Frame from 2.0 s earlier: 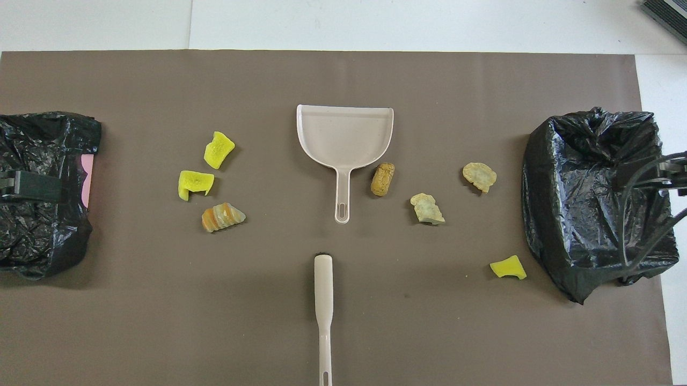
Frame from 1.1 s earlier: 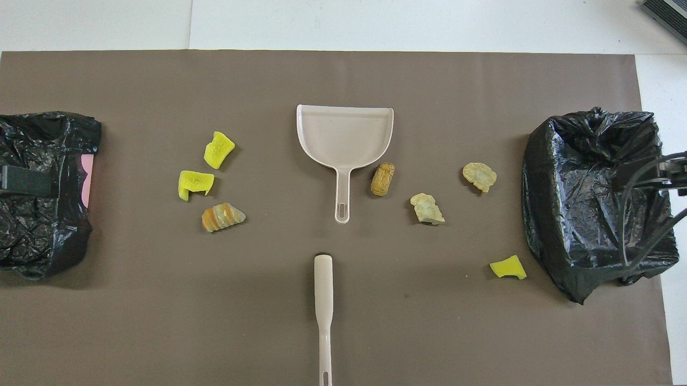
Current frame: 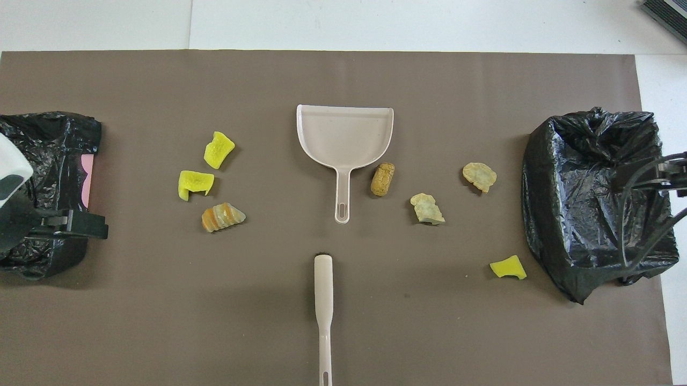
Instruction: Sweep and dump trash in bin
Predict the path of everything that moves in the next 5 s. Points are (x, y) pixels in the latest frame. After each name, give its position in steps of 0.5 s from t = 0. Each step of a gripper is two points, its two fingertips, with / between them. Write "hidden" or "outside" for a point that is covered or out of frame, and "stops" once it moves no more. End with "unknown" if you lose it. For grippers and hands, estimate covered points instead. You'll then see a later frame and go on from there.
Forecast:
beige dustpan: (345, 145) (345, 145) (345, 145) (345, 145) (345, 145) (345, 145) (345, 145) (345, 145) (346, 145) (335, 150) (340, 169)
beige hand brush: (324, 320) (324, 320) (324, 320) (324, 320) (324, 320) (322, 320) (317, 321) (286, 321) (232, 299) (178, 255) (143, 219)
robot's left gripper: (101, 230)/(41, 233) (167, 244)/(113, 241) (257, 286)/(205, 285) (317, 332)/(271, 332) (342, 347)/(300, 348) (337, 347)/(305, 347) (324, 349)/(313, 348) (290, 350)/(278, 349) (232, 325)/(219, 325) (182, 282)/(169, 283) (148, 245)/(136, 246)
robot's right gripper: (678, 189)/(616, 186) (667, 191)/(607, 189) (592, 175)/(536, 181) (491, 174)/(442, 177) (412, 178)/(367, 175) (375, 183)/(334, 177) (360, 185)/(326, 181) (356, 187)/(329, 184) (351, 186)/(338, 185) (356, 188)/(343, 191) (390, 191)/(381, 202)

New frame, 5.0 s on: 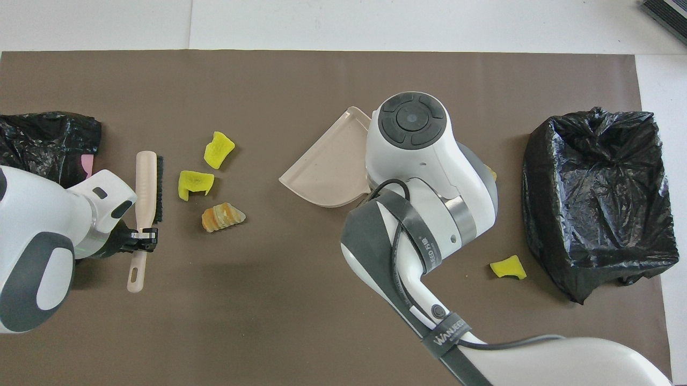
beige dustpan: (340, 168) (340, 203) (336, 213) (334, 214) (334, 214) (332, 218) (331, 227) (335, 237) stops
beige hand brush: (143, 219) (173, 218) (212, 222) (182, 173) (173, 139) (185, 157) (212, 193) (258, 228) (256, 237) (215, 273) (247, 300)
yellow sponge piece: (219, 149) (219, 149) (225, 149) (222, 145) (220, 146) (223, 152) (252, 167) (322, 202) (342, 213) stops
notched yellow sponge piece: (195, 183) (208, 184) (246, 191) (253, 192) (253, 192) (253, 192) (270, 197) (319, 216) (339, 230) stops
striped croissant piece: (222, 218) (222, 218) (246, 220) (251, 221) (251, 221) (251, 221) (251, 221) (274, 239) (288, 253) (290, 255) (294, 255)
robot's left gripper: (148, 245)/(136, 246) (173, 241)/(162, 241) (218, 250)/(207, 249) (182, 201)/(170, 199) (166, 158)/(154, 155) (181, 179)/(171, 175) (204, 221)/(194, 217) (254, 255)/(244, 250) (262, 268)/(252, 263) (209, 298)/(196, 299) (251, 334)/(239, 335)
robot's right gripper: (390, 191)/(380, 202) (395, 205)/(390, 219) (388, 215)/(386, 228) (386, 215)/(384, 228) (386, 215)/(384, 228) (386, 216)/(385, 229) (384, 221)/(383, 234) (390, 226)/(391, 239) (391, 226)/(392, 239) stops

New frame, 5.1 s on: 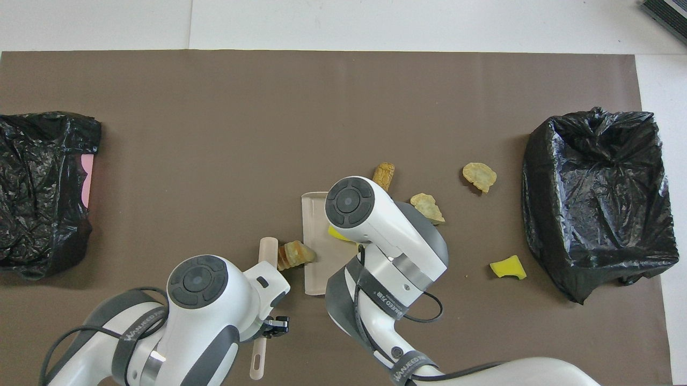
beige dustpan: (338, 241) (341, 242) (373, 232) (425, 215) (499, 200) (588, 191) (665, 184) (667, 191) (661, 193) (658, 194) (668, 201)
beige hand brush: (263, 306) (285, 294) (252, 270) (299, 303) (325, 317) (332, 317) stops
yellow sponge piece: (346, 218) (348, 219) (374, 213) (423, 192) (495, 177) (582, 167) (668, 159) (665, 167) (646, 170) (633, 170) (601, 173)
notched yellow sponge piece: (343, 233) (347, 233) (393, 226) (446, 209) (521, 195) (607, 187) (686, 177) (684, 184) (672, 187) (659, 189) (630, 197)
striped croissant piece: (295, 255) (323, 250) (350, 240) (400, 226) (473, 211) (559, 202) (640, 195) (643, 202) (635, 204) (627, 205) (586, 205)
robot's left gripper: (269, 331)/(257, 331) (290, 320)/(279, 319) (249, 295)/(236, 296) (307, 329)/(295, 330) (333, 339)/(321, 339) (341, 341)/(329, 342) (341, 341)/(330, 342) (340, 342)/(326, 343) (316, 282)/(277, 292) (244, 241)/(204, 250) (165, 221)/(121, 224)
robot's right gripper: (395, 229)/(396, 242) (398, 229)/(399, 243) (429, 216)/(430, 230) (483, 193)/(487, 207) (560, 174)/(565, 188) (665, 162)/(670, 177) outside outside outside outside outside

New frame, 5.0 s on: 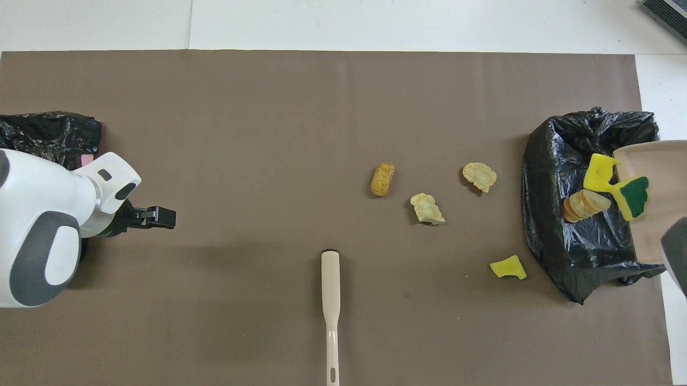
beige dustpan: (668, 200) (677, 212) (658, 207) (608, 200) (545, 180) (472, 166) (403, 157) (352, 150) (320, 150) stops
yellow sponge piece: (601, 173) (587, 186) (587, 186) hidden (587, 186) stops
robot's left gripper: (166, 221)/(122, 224) (122, 208)/(69, 210) (60, 205)/outside (56, 204)/outside (54, 205)/outside (49, 205)/outside (50, 206)/outside (50, 206)/outside (54, 209)/outside (55, 209)/outside (76, 195)/(14, 199)
robot's right gripper: outside outside outside outside (611, 208)/(603, 222) (514, 211)/(502, 219) (426, 206)/(412, 209) (355, 196)/(341, 195) (330, 196)/(315, 196) (345, 190)/(304, 190) (368, 223)/(325, 225)

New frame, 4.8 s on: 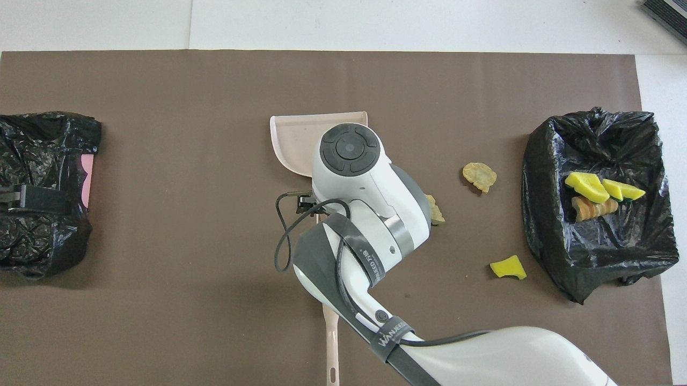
beige dustpan: (320, 151) (320, 151) (320, 151) (320, 151) (320, 151) (320, 151) (318, 148) (307, 138) (292, 137) (289, 162) (290, 187)
beige hand brush: (332, 317) (332, 317) (332, 317) (332, 317) (332, 317) (332, 317) (335, 316) (357, 307) (417, 296) (470, 311) (504, 331)
robot's left gripper: (65, 207)/(0, 211) (122, 168)/(64, 170) (175, 144)/(121, 149) (268, 142)/(223, 145) (331, 174)/(290, 172) (342, 198)/(303, 198) (326, 205)/(313, 205) (300, 193)/(287, 191) (255, 190)/(244, 182) (236, 204)/(228, 194) (231, 221)/(225, 208)
robot's right gripper: (358, 211)/(316, 211) (382, 255)/(338, 258) (367, 306)/(324, 307) (354, 345)/(313, 347) (350, 344)/(322, 345) (348, 343)/(324, 344) (340, 345)/(329, 345) (354, 333)/(343, 332) (423, 318)/(410, 316) (477, 332)/(465, 327) (507, 364)/(495, 358)

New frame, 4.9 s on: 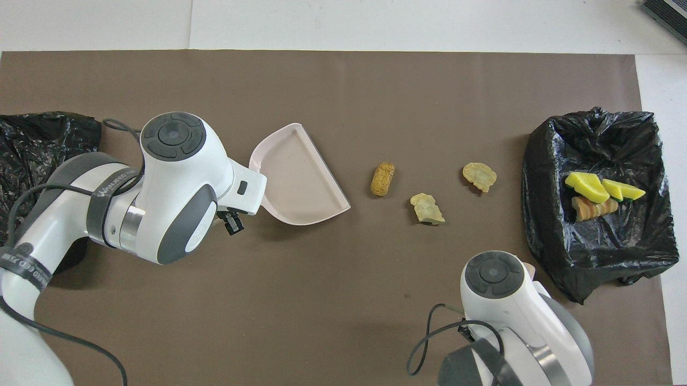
beige dustpan: (289, 183) (294, 204) (295, 207) (295, 207) (295, 207) (295, 207) (295, 207) (295, 208) (293, 212) stops
beige hand brush: (505, 331) (504, 330) (464, 295) (437, 274) (474, 244) (507, 210) (514, 200) (483, 209) (434, 218) (373, 226) (348, 228)
small yellow sponge wedge: hidden (530, 266) (483, 227) (449, 211) (445, 211) (445, 211) (445, 211) (445, 212) (414, 217) (362, 230) (326, 241)
golden corn-shaped nugget: (382, 179) (382, 179) (382, 179) (382, 179) (382, 179) (382, 179) (382, 179) (382, 179) (376, 177) (339, 168) (331, 162)
pale crumpled food scrap: (427, 209) (427, 209) (427, 209) (424, 207) (424, 207) (424, 207) (424, 207) (424, 207) (395, 215) (338, 228) (305, 235)
round pale yellow food scrap: (479, 176) (479, 176) (479, 176) (479, 176) (479, 176) (479, 176) (479, 176) (454, 179) (407, 189) (346, 199) (320, 204)
robot's left gripper: (232, 218)/(225, 206) (230, 231)/(226, 218) (232, 234)/(228, 221) (232, 234)/(228, 221) (232, 235)/(228, 222) (232, 235)/(228, 223) (233, 236)/(228, 224) (233, 238)/(228, 225) (232, 241)/(227, 229) stops
robot's right gripper: (504, 357)/(492, 352) (502, 360)/(491, 355) (459, 322)/(448, 318) (431, 305)/(419, 302) (484, 270)/(471, 270) (515, 234)/(503, 235) (525, 221)/(514, 223) (496, 231)/(485, 233) (446, 244)/(435, 246) (385, 247)/(375, 250) (342, 267)/(331, 269)

